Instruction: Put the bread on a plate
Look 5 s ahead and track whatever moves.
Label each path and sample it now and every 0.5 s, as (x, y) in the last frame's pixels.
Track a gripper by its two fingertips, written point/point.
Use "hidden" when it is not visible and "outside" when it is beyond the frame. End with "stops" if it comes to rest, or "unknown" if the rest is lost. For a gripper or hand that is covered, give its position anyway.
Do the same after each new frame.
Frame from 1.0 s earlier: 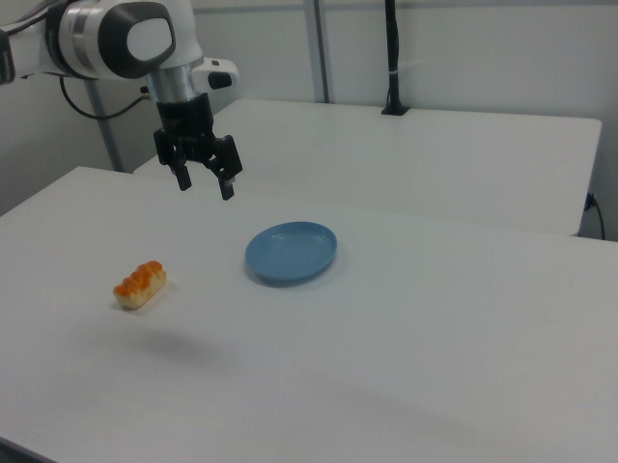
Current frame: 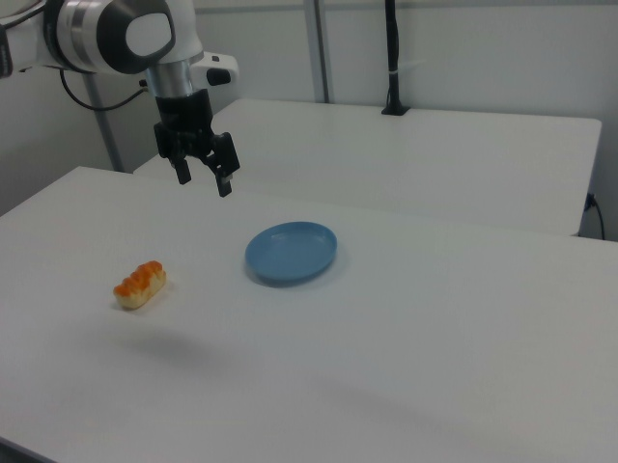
golden bread roll: (140, 285) (140, 285) (140, 285) (140, 285) (140, 285) (139, 284) (137, 284) (164, 265) (193, 245) (222, 228) (254, 232)
gripper: (226, 194)/(190, 184) (207, 198)/(170, 190) (173, 215)/(140, 207) (152, 242)/(119, 236) (148, 276)/(116, 270) (150, 289)/(118, 283) (150, 293)/(128, 288) (148, 275)/(134, 272) (166, 250)/(151, 248) (236, 235)/(219, 234) (284, 241)/(268, 240)

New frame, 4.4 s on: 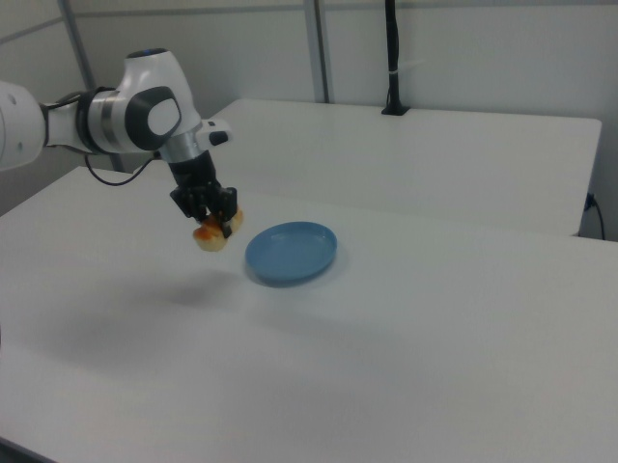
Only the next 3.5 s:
golden bread roll: (218, 228) (250, 232) (281, 236) (294, 240) (296, 243) stops
gripper: (229, 236)/(213, 235) (278, 241)/(262, 240) (302, 246)/(286, 245) (302, 245)/(282, 242) (301, 239)/(272, 235) (279, 200)/(247, 192) (241, 183)/(208, 172) (217, 189)/(183, 178)

